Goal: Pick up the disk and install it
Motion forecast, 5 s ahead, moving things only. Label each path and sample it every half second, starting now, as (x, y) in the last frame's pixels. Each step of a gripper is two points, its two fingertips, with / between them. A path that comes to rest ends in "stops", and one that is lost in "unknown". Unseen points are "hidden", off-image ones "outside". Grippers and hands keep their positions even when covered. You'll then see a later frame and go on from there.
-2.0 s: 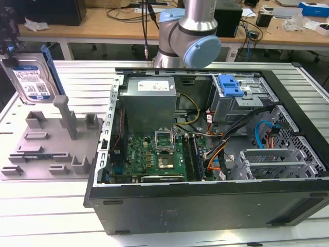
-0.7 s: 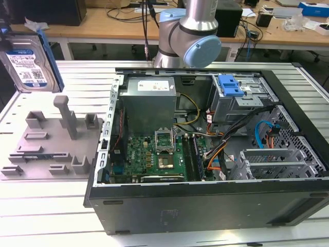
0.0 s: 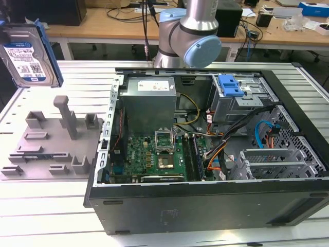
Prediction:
hard disk in blue caddy: (28, 56) (26, 49) (24, 43) (23, 40) (22, 36) (22, 35) (23, 36) (27, 39) (33, 42) (42, 45) (51, 48)
gripper: (11, 37)/(6, 43) (9, 30)/(3, 36) (6, 21)/outside (4, 16)/outside (4, 15)/outside (4, 15)/outside (6, 16)/outside (11, 18)/(4, 24) (16, 20)/(9, 26) (22, 22)/(16, 28) (36, 26)/(30, 32)

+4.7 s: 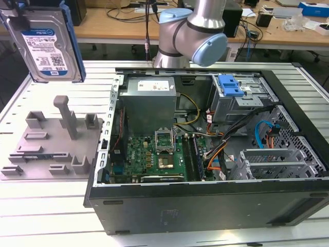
hard disk in blue caddy: (46, 46) (54, 49) (63, 52) (72, 55) (80, 57) (94, 62) (106, 66) (118, 69) (130, 72) (146, 77) (164, 81)
gripper: (31, 24)/(25, 31) (39, 27)/(34, 33) (49, 29)/(43, 36) (56, 32)/(51, 39) (68, 35)/(63, 42) (81, 39)/(77, 47) (92, 42)/(89, 51) (103, 46)/(100, 54) (120, 50)/(118, 59) (134, 54)/(133, 64) (149, 58)/(149, 68)

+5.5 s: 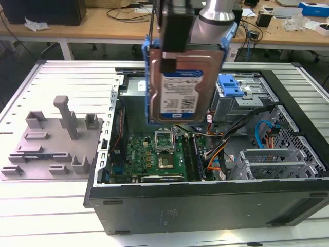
hard disk in blue caddy: (183, 85) (199, 89) (213, 92) (221, 95) (230, 97) (238, 99) (242, 100) (242, 100) (243, 100) (245, 101) (251, 104)
gripper: (168, 62)/(170, 72) (187, 66)/(189, 76) (206, 70)/(210, 81) (227, 76)/(232, 88) (227, 76)/(233, 88) (228, 76)/(233, 88) (228, 76)/(233, 88) (228, 76)/(233, 88) (228, 76)/(233, 88) (229, 77)/(235, 89) (235, 79)/(241, 92)

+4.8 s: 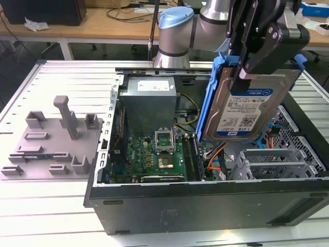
hard disk in blue caddy: (246, 102) (258, 106) (273, 110) (289, 113) (297, 113) (304, 113) (305, 113) (306, 113) (306, 114) (307, 116) (307, 117)
gripper: (232, 78)/(237, 91) (242, 81)/(248, 94) (257, 85)/(264, 98) (274, 87)/(282, 101) (286, 88)/(296, 102) (292, 88)/(301, 101) (293, 88)/(303, 101) (294, 88)/(303, 101) (295, 91)/(305, 105) (296, 94)/(305, 108) (296, 94)/(305, 108)

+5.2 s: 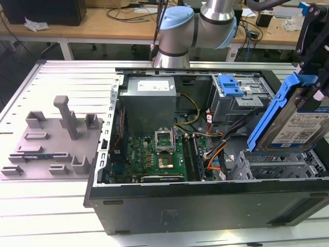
hard disk in blue caddy: (307, 118) (306, 118) (306, 119) (305, 120) (305, 121) (305, 121) (305, 122) (304, 122) stops
gripper: (296, 94)/(304, 108) (294, 95)/(302, 108) (295, 96)/(303, 110) (293, 98)/(301, 111) (293, 99)/(301, 112) (293, 99)/(300, 113) (292, 99)/(300, 113) stops

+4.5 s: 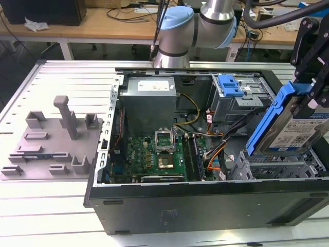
hard disk in blue caddy: (304, 123) (303, 124) (303, 125) (302, 126) (302, 127) (301, 128) (299, 131) (296, 135) (293, 138) (290, 142) (289, 144)
gripper: (292, 101)/(300, 115) (291, 102)/(299, 115) (291, 103)/(299, 116) (290, 104)/(298, 117) (290, 105)/(298, 118) (289, 106)/(297, 119) (289, 107)/(297, 120) (289, 108)/(296, 121) (288, 110)/(295, 123) (279, 123)/(285, 137) (277, 125)/(284, 139)

